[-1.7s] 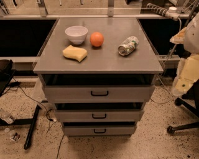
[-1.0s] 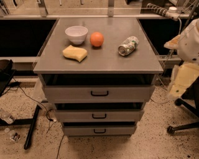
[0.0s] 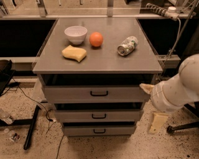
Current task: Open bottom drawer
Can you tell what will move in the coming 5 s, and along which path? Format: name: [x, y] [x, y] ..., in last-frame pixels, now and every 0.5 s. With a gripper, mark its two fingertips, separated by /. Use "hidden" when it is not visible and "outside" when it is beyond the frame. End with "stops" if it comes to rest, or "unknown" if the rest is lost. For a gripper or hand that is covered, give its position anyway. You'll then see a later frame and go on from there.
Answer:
robot gripper: [140, 85]/[150, 133] [141, 97]/[146, 139] [141, 102]/[144, 143] [139, 106]/[142, 145] [138, 113]/[139, 150] [136, 118]/[135, 153] [134, 122]/[132, 155] [131, 123]/[130, 155] [128, 122]/[127, 153] [126, 122]/[127, 150] [125, 122]/[126, 148]

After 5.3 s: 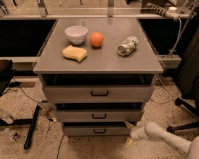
grey drawer with black handle: [99, 129] [99, 129] [99, 129] [99, 129] [99, 129] [99, 129] [99, 130] [100, 132] [100, 134] stops
robot gripper: [125, 122]/[125, 147] [123, 122]/[124, 147] [121, 122]/[122, 147] [120, 122]/[121, 147] [120, 122]/[120, 146] [120, 122]/[118, 143] [118, 122]/[117, 137] [118, 127]/[117, 135] [118, 131]/[118, 139] stops

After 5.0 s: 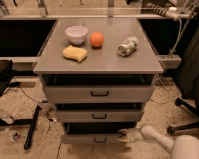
grey drawer with black handle: [100, 134] [100, 135] [99, 138] [100, 139] [100, 140] [100, 140] [100, 140] [100, 140] [100, 141] [100, 143] [100, 144]
robot gripper: [118, 131]/[118, 139] [121, 134]/[121, 149] [123, 140]/[123, 148] [125, 143]/[124, 150] [125, 144]/[124, 151] [125, 143]/[124, 150] [125, 139]/[125, 154] [126, 137]/[129, 158] [126, 143]/[125, 157] [125, 148]/[125, 156] [126, 149]/[126, 158]

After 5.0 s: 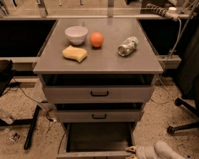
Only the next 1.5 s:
robot gripper: [126, 149]/[126, 158] [126, 146]/[127, 158] [127, 142]/[129, 158] [127, 140]/[131, 158]

